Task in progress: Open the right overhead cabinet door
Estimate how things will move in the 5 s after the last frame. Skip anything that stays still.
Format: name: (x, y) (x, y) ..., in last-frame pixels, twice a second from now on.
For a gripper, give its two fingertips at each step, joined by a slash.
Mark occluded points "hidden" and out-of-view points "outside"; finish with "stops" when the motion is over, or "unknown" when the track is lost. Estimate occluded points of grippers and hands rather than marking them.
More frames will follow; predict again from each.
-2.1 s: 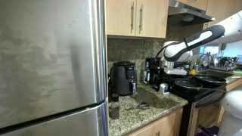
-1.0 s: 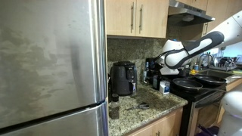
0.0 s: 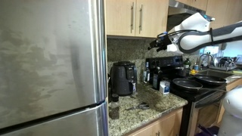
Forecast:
gripper: (157, 50)/(149, 49) (157, 30)/(149, 27) (159, 23)/(151, 20) (160, 9)/(151, 6) (160, 11)/(151, 8) (153, 20)/(144, 19) (150, 22)/(141, 21) (147, 24)/(139, 22) (145, 24)/(140, 23) (142, 24)/(140, 23) (144, 20)/(142, 20)

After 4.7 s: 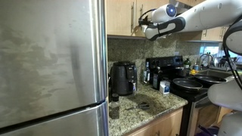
gripper: (142, 24)/(140, 23) (150, 13)/(148, 12) (171, 10)/(167, 9) (159, 22)/(151, 22) (155, 24)/(146, 23) (148, 27)/(140, 25) (150, 22)/(141, 20) (148, 21)/(139, 19) (147, 20)/(138, 18) (148, 20)/(140, 18) (144, 20)/(139, 19)

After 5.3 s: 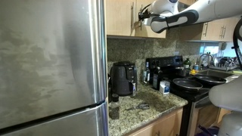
gripper: (142, 20)/(139, 19) (142, 20)/(140, 20) (148, 15)/(147, 15) (181, 2)/(177, 1) (185, 8)/(175, 7) (181, 10)/(171, 10) (162, 14)/(153, 12) (159, 15)/(150, 14) (152, 19)/(143, 17) (150, 19)/(141, 17) (149, 21)/(140, 20)

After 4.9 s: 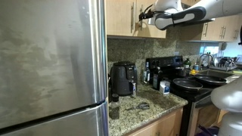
light wooden cabinet door with metal handle: (152, 18) (152, 18) (152, 18) (152, 18) (153, 18) (157, 18) (163, 17) (169, 17) (174, 17) (178, 17) (180, 17)
gripper: (149, 21)/(140, 20) (148, 21)/(140, 21) (143, 21)/(140, 21) (142, 21)/(140, 21) (144, 20)/(143, 20) (152, 18)/(150, 18) (165, 16)/(163, 16) (179, 15)/(177, 15) (185, 15)/(183, 15) (190, 15)/(188, 15) (194, 15)/(192, 15)

